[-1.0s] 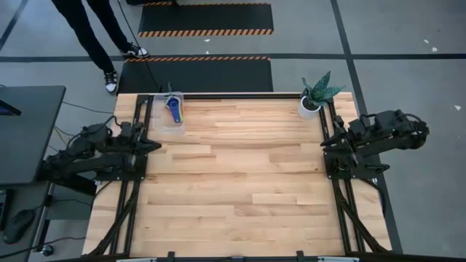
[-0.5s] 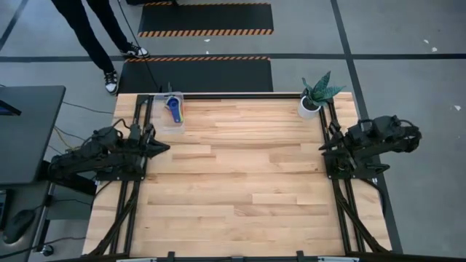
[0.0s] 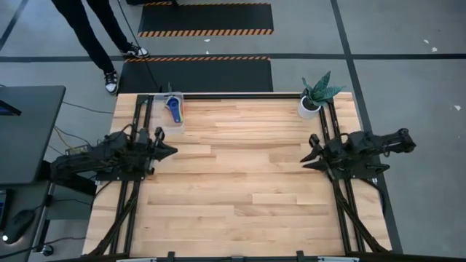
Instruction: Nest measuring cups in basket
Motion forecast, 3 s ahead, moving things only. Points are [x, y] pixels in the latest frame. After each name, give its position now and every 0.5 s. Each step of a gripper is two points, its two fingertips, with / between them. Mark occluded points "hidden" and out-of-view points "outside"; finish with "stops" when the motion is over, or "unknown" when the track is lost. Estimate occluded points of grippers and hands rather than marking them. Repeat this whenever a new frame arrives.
robot's right gripper: [304, 165]/[301, 161] [294, 168]/[292, 164] stops

